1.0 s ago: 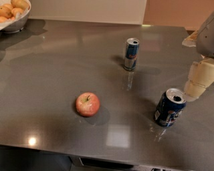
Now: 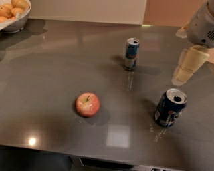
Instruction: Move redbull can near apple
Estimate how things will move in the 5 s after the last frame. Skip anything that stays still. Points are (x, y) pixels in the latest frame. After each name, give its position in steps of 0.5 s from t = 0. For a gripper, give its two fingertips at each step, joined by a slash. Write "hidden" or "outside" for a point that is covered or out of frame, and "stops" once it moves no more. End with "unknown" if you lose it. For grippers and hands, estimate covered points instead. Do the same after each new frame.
Red Bull can: (131, 54) (131, 54) (131, 54) (131, 54) (131, 54) (131, 54) (131, 55) (130, 55) (130, 55) (127, 62) (125, 69)
robot gripper: (177, 82)/(177, 34) (167, 73)/(172, 30) (156, 64)/(166, 28) (148, 62)/(161, 31) (141, 63)/(154, 34) (135, 62)/(149, 35) (132, 61)/(143, 38) (130, 59)/(138, 43) (128, 57)/(132, 48) (126, 64)/(130, 53) (124, 70)/(127, 59)

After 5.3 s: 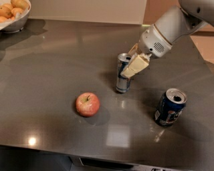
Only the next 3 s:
Red Bull can: (124, 73) (121, 79) (118, 85) (116, 90) (113, 94) (112, 96) (111, 97)
robot gripper: (123, 75)/(126, 62) (121, 81)/(123, 67) (119, 88)/(120, 72) (117, 93)/(117, 77) (115, 99)/(114, 81) (114, 100)/(112, 83) (113, 102)/(111, 83)

